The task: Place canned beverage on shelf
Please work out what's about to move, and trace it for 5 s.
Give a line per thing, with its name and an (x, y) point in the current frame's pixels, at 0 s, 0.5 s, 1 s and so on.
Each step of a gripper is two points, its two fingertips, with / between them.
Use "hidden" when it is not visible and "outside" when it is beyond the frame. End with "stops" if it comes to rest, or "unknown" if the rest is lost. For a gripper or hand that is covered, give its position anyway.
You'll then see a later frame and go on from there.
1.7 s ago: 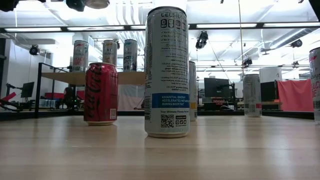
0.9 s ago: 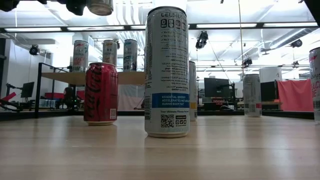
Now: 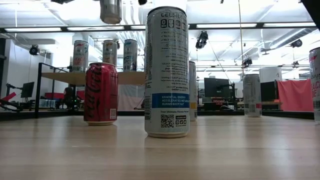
silver Celsius can with orange accents: (111, 6) (106, 20) (101, 34) (100, 43) (102, 48) (103, 51) (105, 51) (105, 51) (105, 51) (105, 51) (102, 52)
robot's right gripper: outside (99, 3)/(109, 12) (92, 14)/(103, 22) (92, 32)/(102, 38) (96, 35)/(106, 41) (96, 38)/(109, 44) (97, 37)/(111, 44) (97, 22)/(113, 31) (109, 19)/(118, 23) (113, 39)/(113, 39) (111, 41)/(111, 41)

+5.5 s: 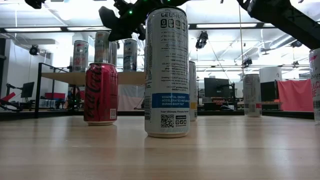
robot's left gripper: outside (79, 2)/outside (90, 23)/(90, 21) (100, 27)/(100, 27) (104, 47)/(104, 47) (104, 51)/(104, 51) (107, 55)/(107, 55) (95, 48)/(95, 48) (101, 52)/(101, 52) (103, 55)/(103, 55) (104, 54)/(104, 54)
robot's right gripper: (111, 39)/(111, 39) (122, 17)/(122, 17) outside outside outside outside outside outside outside stops

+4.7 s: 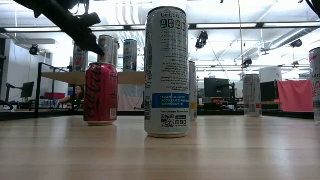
robot's left gripper: (103, 54)/(103, 54) (104, 56)/(104, 56) (105, 54)/(105, 54) (107, 13)/(107, 13) outside outside outside outside outside outside outside
robot's right gripper: outside outside outside outside outside outside (170, 4)/(170, 4) (178, 22)/(178, 22) (181, 35)/(181, 36) (186, 40)/(189, 41) (187, 39)/(196, 43)

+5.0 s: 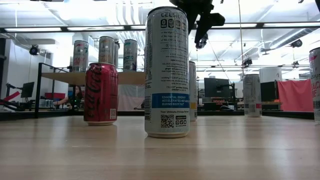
silver Celsius can with red band: (253, 96) (253, 96) (253, 96) (253, 96) (253, 96) (253, 96) (253, 94) (248, 81) (219, 36) (174, 0) (135, 0)
robot's right gripper: (187, 39)/(196, 43) (172, 27)/(182, 35) (206, 49)/(216, 50) (219, 61)/(232, 61) (232, 69)/(249, 67) (243, 76)/(260, 72) (249, 83)/(263, 79) (249, 72)/(260, 70) (225, 25)/(235, 29) outside outside

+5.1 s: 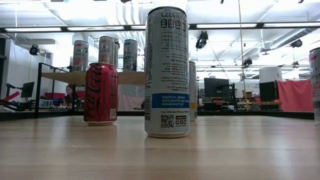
silver Celsius can with red band: (127, 0) (132, 4) (134, 8) (136, 10) (138, 13) (137, 13) (132, 9) (112, 6) (84, 4) (73, 4) (68, 1)
robot's left gripper: outside outside outside outside (125, 7)/(129, 6) (130, 15)/(136, 14) (130, 19)/(135, 21) (107, 10)/(114, 13) (88, 6)/(96, 7) (76, 0)/outside outside
robot's right gripper: outside outside/(158, 4) outside/(157, 10) outside/(158, 11) outside/(159, 12) outside/(159, 12) outside/(158, 11) outside outside outside outside

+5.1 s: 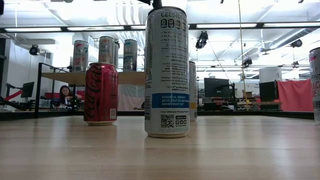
silver Celsius can with red band: (69, 1) hidden hidden (73, 2) (72, 3) (72, 3) (71, 3) (71, 3) (72, 4) (86, 6) (115, 11)
robot's right gripper: outside outside outside outside outside outside outside outside outside outside outside/(109, 4)

